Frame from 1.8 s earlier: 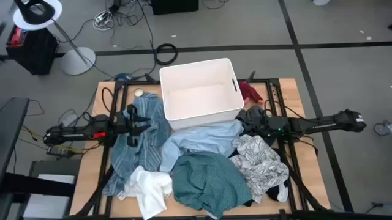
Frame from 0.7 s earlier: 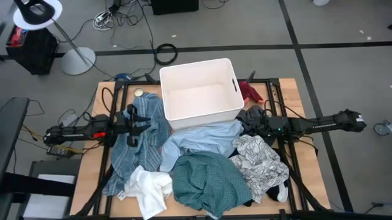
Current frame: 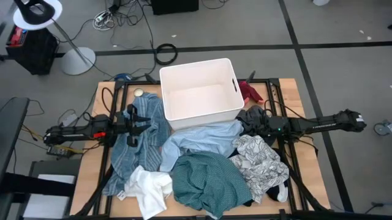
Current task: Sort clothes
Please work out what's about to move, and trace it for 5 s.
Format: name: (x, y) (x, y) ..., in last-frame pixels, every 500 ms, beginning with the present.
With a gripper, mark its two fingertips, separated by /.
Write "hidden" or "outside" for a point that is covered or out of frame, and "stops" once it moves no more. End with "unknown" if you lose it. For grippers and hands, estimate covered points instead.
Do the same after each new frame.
robot's right gripper: (240, 135)/(240, 135) (240, 135)/(240, 135) (240, 135)/(240, 135) (240, 135)/(240, 135) (240, 135)/(240, 135) (240, 135)/(240, 135) (240, 135)/(240, 135) (240, 135)/(240, 135) (239, 132)/(239, 131) (240, 128)/(240, 127) (240, 126)/(240, 126)

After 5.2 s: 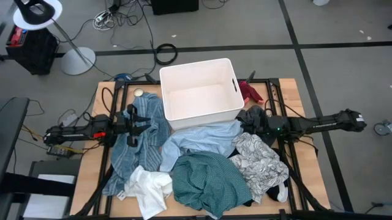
grey-and-white leaf-print garment: (258, 164) (258, 163) (256, 163) (255, 164) (255, 165) (251, 168) (241, 171) (235, 171) stops
robot's right gripper: (241, 126)/(241, 126) (244, 122)/(244, 122) (237, 131)/(237, 131) (258, 128)/(258, 128) (255, 124)/(255, 124) (235, 138)/(235, 138) (207, 138)/(207, 137) (197, 137)/(197, 134) (195, 144)/(195, 137) (191, 141)/(192, 133) (198, 139)/(199, 133)

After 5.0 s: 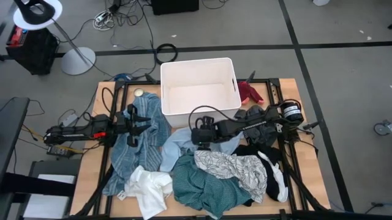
light blue shirt: (199, 142) (198, 143) (197, 143) (197, 139) (199, 133) (205, 124) (216, 112) (221, 103) (212, 107) (208, 118) (208, 124)
grey-and-white leaf-print garment: (235, 170) (234, 171) (229, 171) (222, 172) stops
robot's right gripper: (198, 139)/(199, 133) (199, 139)/(199, 139) (193, 132)/(193, 132) (194, 122)/(194, 122) (200, 110)/(200, 110) (212, 90)/(212, 90) (233, 59)/(233, 59) (232, 33)/(232, 33) (200, 40)/(200, 40) (200, 74)/(200, 74) (201, 91)/(203, 89)

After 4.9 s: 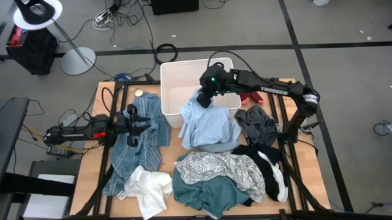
light blue shirt: (208, 124) (209, 125) (209, 126) (208, 126) (208, 126) (206, 125) (205, 125) (200, 118) (193, 109) (187, 101) (193, 96)
robot's right gripper: (201, 90)/(201, 90) (205, 88)/(209, 83) (217, 103)/(221, 96) (232, 121)/(236, 115) (232, 136)/(236, 131) (222, 137)/(226, 129) (207, 138)/(211, 128) (193, 130)/(194, 128) (180, 118)/(180, 118) (182, 69)/(182, 69) (196, 46)/(196, 46)

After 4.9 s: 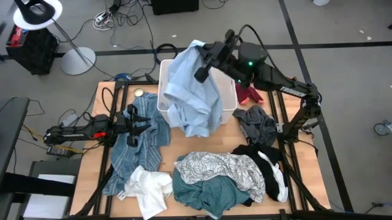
light blue shirt: (192, 94) (196, 108) (196, 112) (196, 113) (196, 113) (196, 113) (196, 113) (196, 113) (193, 112) (186, 106) (184, 100)
robot's right gripper: (194, 43)/(194, 43) (203, 72)/(203, 72) (199, 87)/(201, 85) (207, 94)/(210, 90) (228, 112)/(232, 106) (237, 127)/(241, 121) (224, 140)/(228, 134) (206, 136)/(212, 126) (187, 130)/(191, 122) (173, 113)/(174, 113) (176, 72)/(176, 71)

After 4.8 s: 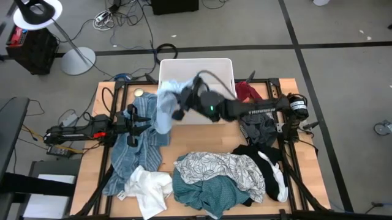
light blue shirt: (182, 101) (186, 100) (191, 99) (195, 98) stops
robot's left gripper: (151, 119)/(151, 125) (151, 119)/(151, 125) (151, 119)/(151, 125) (151, 119)/(151, 124) (149, 114)/(150, 119) (141, 108)/(142, 113) (145, 112)/(146, 117) (141, 114)/(145, 117) (136, 112)/(140, 114) (136, 109)/(141, 111) (142, 112)/(146, 114)
robot's right gripper: (170, 87)/(171, 87) (186, 71)/(187, 71) (195, 85)/(197, 82) (193, 91)/(198, 84) (199, 92)/(203, 84) (210, 99)/(213, 91) (225, 124)/(229, 117) (229, 141)/(232, 135) (228, 145)/(230, 139) stops

